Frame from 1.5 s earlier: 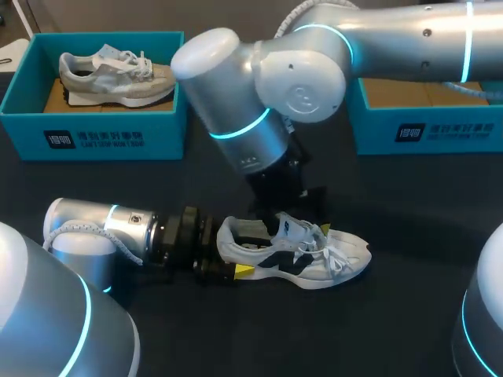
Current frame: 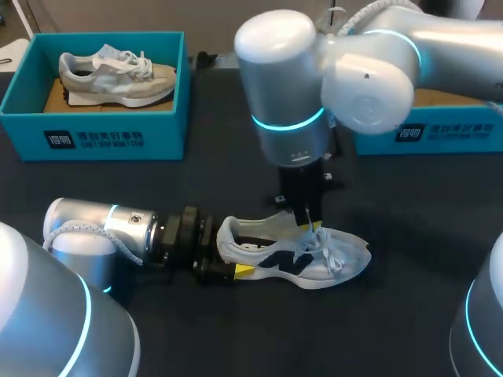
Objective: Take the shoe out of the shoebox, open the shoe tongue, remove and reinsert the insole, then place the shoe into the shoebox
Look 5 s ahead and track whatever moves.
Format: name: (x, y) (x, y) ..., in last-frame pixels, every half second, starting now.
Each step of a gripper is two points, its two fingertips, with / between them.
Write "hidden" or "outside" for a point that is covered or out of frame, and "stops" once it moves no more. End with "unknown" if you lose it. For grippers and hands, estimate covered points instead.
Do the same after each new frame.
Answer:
robot's right gripper: (309, 231)/(311, 231) (344, 234)/(345, 234) (352, 237)/(353, 236) (356, 251)/(368, 251) (364, 245)/(390, 245) (360, 226)/(393, 218) (323, 207)/(340, 194) (302, 218)/(302, 218) (295, 222)/(295, 222) (273, 230)/(273, 230) (259, 233)/(259, 233)

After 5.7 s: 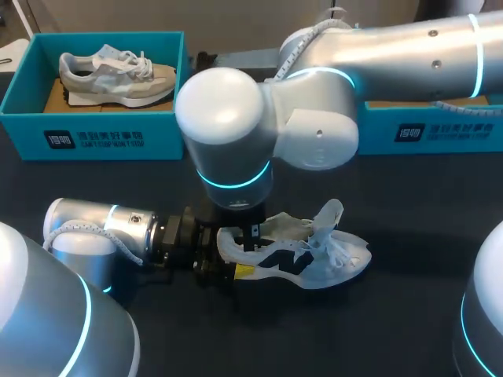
robot's right gripper: (254, 235)/(254, 235) (257, 240)/(257, 240) (275, 241)/(275, 241) (289, 247)/(290, 239) (293, 257)/(294, 241) (293, 263)/(294, 249) (294, 266)/(295, 259) (295, 262)/(295, 261) (303, 251)/(303, 251) (301, 243)/(301, 243) (297, 249)/(294, 228)

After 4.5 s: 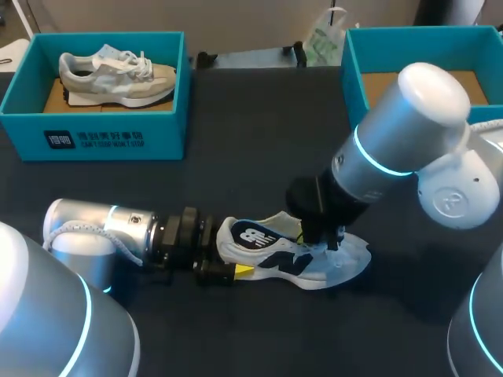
black insole with white logo: (290, 248) (290, 248) (289, 247) (289, 247) (289, 247) (289, 248) (289, 248) (291, 247) (289, 244) (281, 242) (276, 240)
robot's right gripper: (301, 243)/(301, 243) (297, 249)/(294, 228) (286, 248)/(285, 227) (281, 251)/(283, 234) (280, 251)/(281, 237) (286, 254)/(288, 239) (281, 253)/(281, 249) (285, 244)/(285, 243) (286, 240)/(285, 239) (272, 238)/(272, 238) (259, 231)/(259, 231)

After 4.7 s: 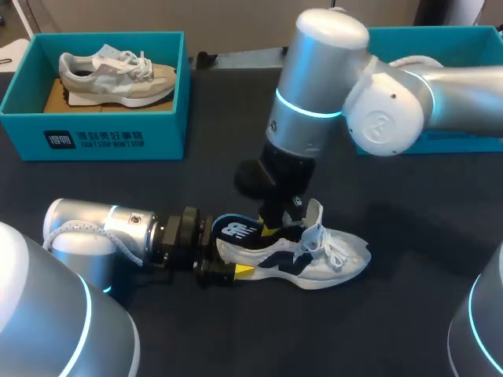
robot's right gripper: (266, 235)/(265, 234) (255, 230)/(255, 229) (256, 233)/(247, 221) (264, 234)/(253, 215) (266, 235)/(251, 210) (270, 231)/(261, 216) (262, 239)/(255, 222) (256, 240)/(250, 228) (254, 244)/(251, 235) (250, 241)/(248, 233) (248, 240)/(246, 233)

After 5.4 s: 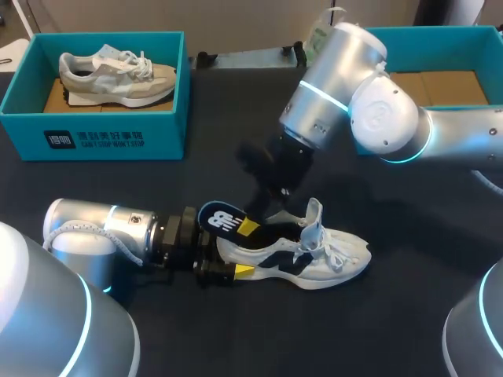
black insole with white logo: (265, 235) (251, 222) (234, 196) (220, 174) (225, 167) (255, 156) (280, 133) (308, 132) (328, 132) (340, 140) (347, 153)
robot's right gripper: (243, 235)/(242, 234) (229, 218)/(229, 218) (214, 207)/(213, 206) (199, 167)/(198, 166) (199, 160)/(199, 159) (241, 140)/(240, 139) (259, 128)/(258, 127) (301, 117)/(301, 116) (313, 107)/(312, 107) (325, 114)/(325, 113) (334, 125)/(333, 125)

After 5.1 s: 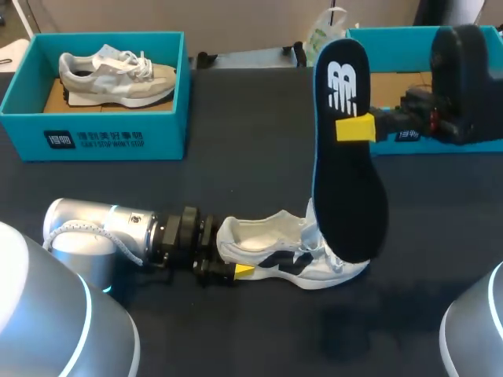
black insole with white logo: (349, 156) (350, 162) (352, 169) (353, 170) (356, 165) (360, 155) (359, 150) stops
robot's left gripper: (257, 238)/(253, 269) (257, 238)/(253, 269) (256, 237)/(252, 269) (248, 232)/(243, 266) (233, 229)/(225, 264) (221, 225)/(212, 260) (203, 218)/(193, 253) (204, 215)/(194, 247) (208, 214)/(196, 246) (213, 209)/(203, 242) (210, 209)/(201, 244)
robot's right gripper: (336, 132)/(335, 131) (340, 145)/(340, 145) (340, 146)/(340, 145) (340, 147)/(340, 146) (347, 142)/(347, 141) (351, 130)/(350, 130) (350, 126)/(349, 125) stops

